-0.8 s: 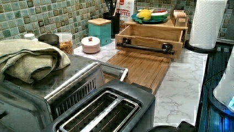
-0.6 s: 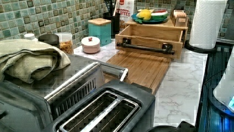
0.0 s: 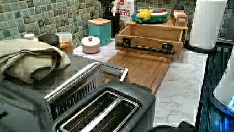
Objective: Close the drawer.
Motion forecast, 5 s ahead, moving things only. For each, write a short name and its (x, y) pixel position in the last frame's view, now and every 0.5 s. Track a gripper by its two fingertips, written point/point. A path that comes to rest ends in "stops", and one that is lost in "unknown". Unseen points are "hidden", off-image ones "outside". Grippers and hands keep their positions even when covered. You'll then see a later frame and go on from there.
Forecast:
wooden drawer with black handle: (149, 42) (149, 42) (149, 42) (149, 42) (149, 42) (149, 42) (150, 42) (151, 40) (153, 38) (155, 35) (155, 35)
black robot gripper: (107, 17)/(109, 16) (115, 33)/(117, 33) (117, 38)/(119, 38) (122, 44)/(124, 43) (127, 50)/(129, 50) (134, 55)/(135, 55) (140, 55)/(141, 54) (142, 53)/(143, 52) (144, 48)/(145, 47) (146, 43)/(148, 42) (147, 42)/(148, 41)

